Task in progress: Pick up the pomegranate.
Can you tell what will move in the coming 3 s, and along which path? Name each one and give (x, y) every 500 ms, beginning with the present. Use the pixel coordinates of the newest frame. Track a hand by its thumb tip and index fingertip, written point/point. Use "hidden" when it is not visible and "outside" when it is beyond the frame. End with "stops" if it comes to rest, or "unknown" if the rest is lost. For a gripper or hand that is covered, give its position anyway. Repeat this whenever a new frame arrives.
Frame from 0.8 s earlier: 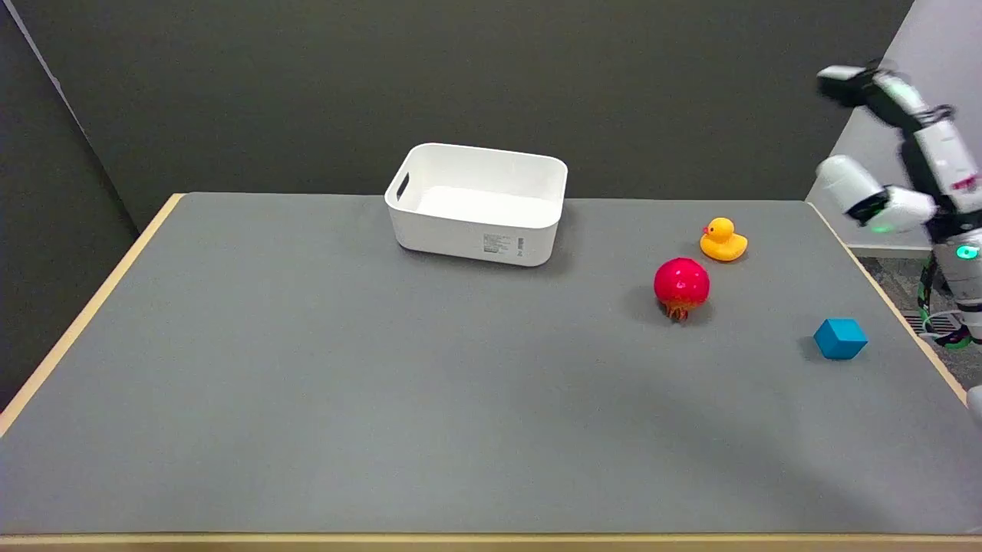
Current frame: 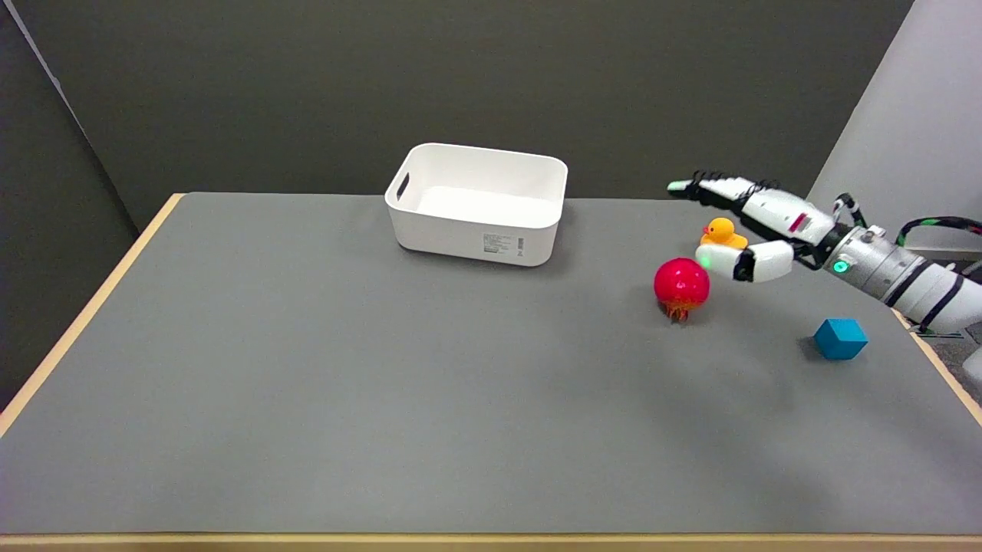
red pomegranate: (681, 287) (681, 287) (681, 287) (682, 287) (683, 288) (687, 296) (680, 250)
robot hand: (698, 255)/(669, 187) (689, 287)/(666, 230) (687, 285)/(669, 232) (686, 297)/(664, 244) (684, 310)/(660, 256) (681, 333)/(677, 270) (672, 287)/(671, 222)

